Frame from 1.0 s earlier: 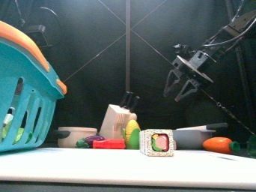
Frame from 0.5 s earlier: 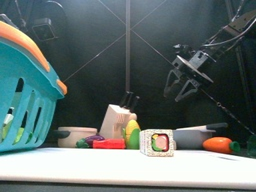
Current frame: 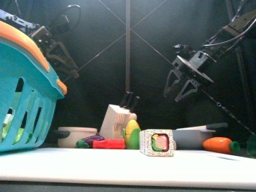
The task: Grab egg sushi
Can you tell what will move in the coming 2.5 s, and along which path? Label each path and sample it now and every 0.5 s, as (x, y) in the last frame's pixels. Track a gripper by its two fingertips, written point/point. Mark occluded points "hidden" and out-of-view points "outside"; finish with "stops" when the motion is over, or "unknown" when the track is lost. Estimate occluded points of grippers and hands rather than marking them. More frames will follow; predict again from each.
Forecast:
left gripper: (78, 76)/(75, 77) (85, 101)/(83, 102) (81, 129)/(78, 130) (81, 133)/(73, 134) (81, 137)/(69, 139) (81, 140)/(66, 141)

